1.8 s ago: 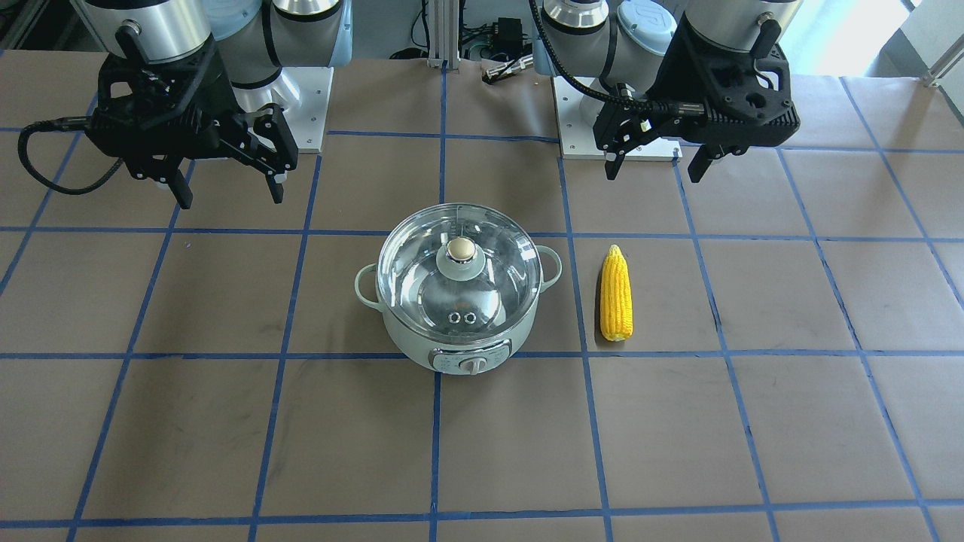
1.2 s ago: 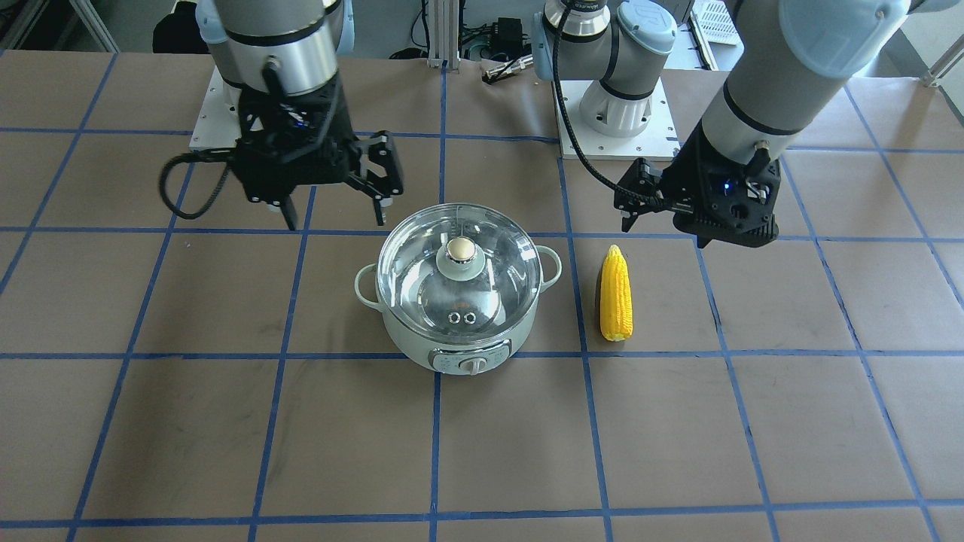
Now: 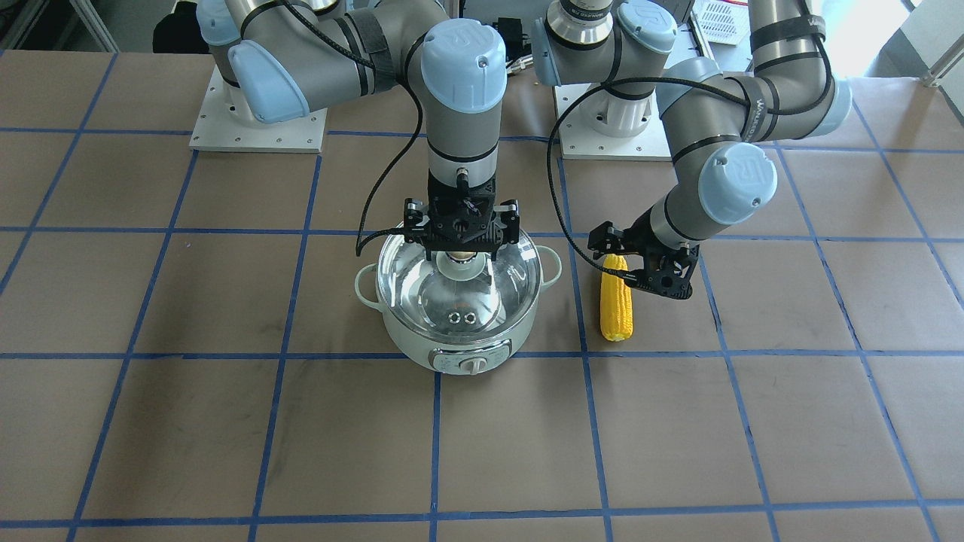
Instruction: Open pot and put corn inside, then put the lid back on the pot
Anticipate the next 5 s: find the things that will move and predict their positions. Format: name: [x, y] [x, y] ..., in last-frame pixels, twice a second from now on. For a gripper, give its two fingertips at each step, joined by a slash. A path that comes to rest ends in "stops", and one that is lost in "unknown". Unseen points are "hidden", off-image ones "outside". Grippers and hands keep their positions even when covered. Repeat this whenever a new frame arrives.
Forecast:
glass pot lid with knob: [459, 268] [461, 271] [427, 271] [304, 267] [182, 263] [126, 260] stops
yellow corn cob: [616, 294] [616, 294] [617, 292] [621, 285] [625, 278] [638, 253] [625, 236] [562, 252] [499, 268] [478, 279] [476, 288]
robot's left gripper: [642, 276]/[593, 264] [637, 298]/[590, 284] [631, 303]/[587, 289] [621, 306]/[590, 297] [621, 298]/[598, 292] [653, 260]/[634, 257] [611, 217]/[590, 216] [523, 222]/[502, 219] [490, 259]/[470, 255] [475, 282]/[456, 278] [486, 288]/[445, 281]
robot's right gripper: [488, 269]/[428, 267] [477, 273]/[442, 272] [479, 272]/[445, 272] [394, 269]/[354, 270] [187, 250]/[140, 255] [113, 243]/[64, 250] stops

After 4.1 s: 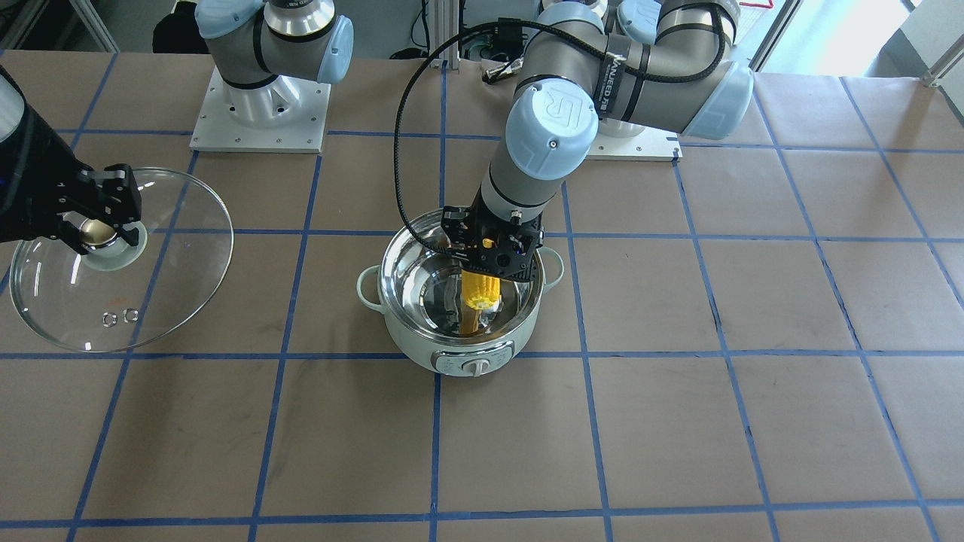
glass pot lid with knob: [122, 259] [123, 259] [124, 259] [160, 259] [270, 260] [380, 262] [435, 265] [459, 270] stops
yellow corn cob: [480, 273] [478, 281] [475, 290] stops
robot's left gripper: [485, 264]/[465, 260] [474, 286]/[453, 282] [496, 287]/[447, 279] [544, 282]/[482, 276] [637, 269]/[564, 265] [736, 201]/[647, 204] [754, 175]/[662, 180] [755, 177]/[664, 183] [775, 192]/[688, 200] [777, 196]/[692, 203] [740, 211]/[658, 211]
robot's right gripper: [118, 243]/[70, 250] [118, 243]/[71, 250] [118, 243]/[71, 250] [129, 242]/[82, 248] [245, 235]/[200, 238] [401, 247]/[361, 247] [468, 253]/[432, 251] [484, 268]/[450, 265] stops

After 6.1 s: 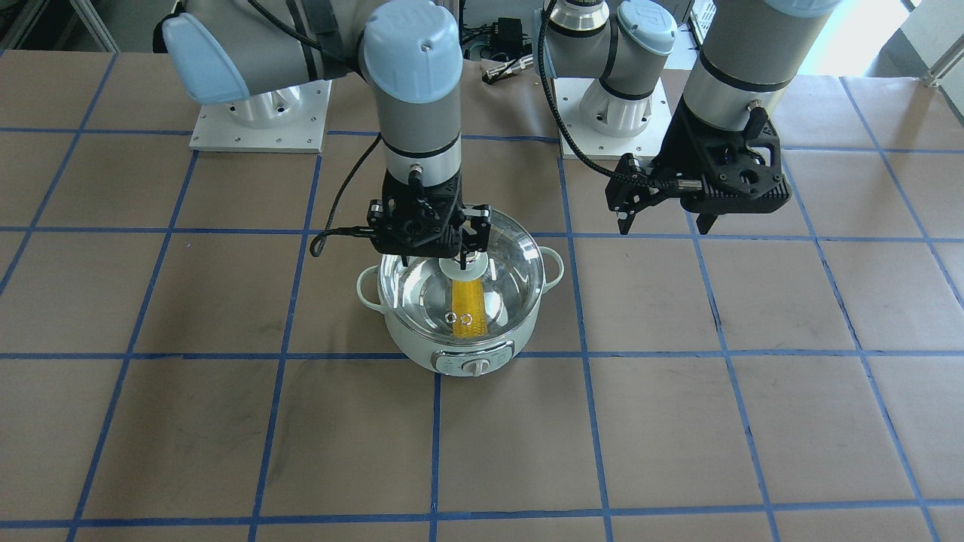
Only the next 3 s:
robot's left gripper: [697, 231]/[626, 233] [687, 233]/[621, 241] [692, 224]/[625, 233] [699, 207]/[631, 215] stops
robot's right gripper: [459, 276]/[406, 272] [345, 214]/[279, 216] [301, 171]/[217, 176] [278, 176]/[192, 179] stops

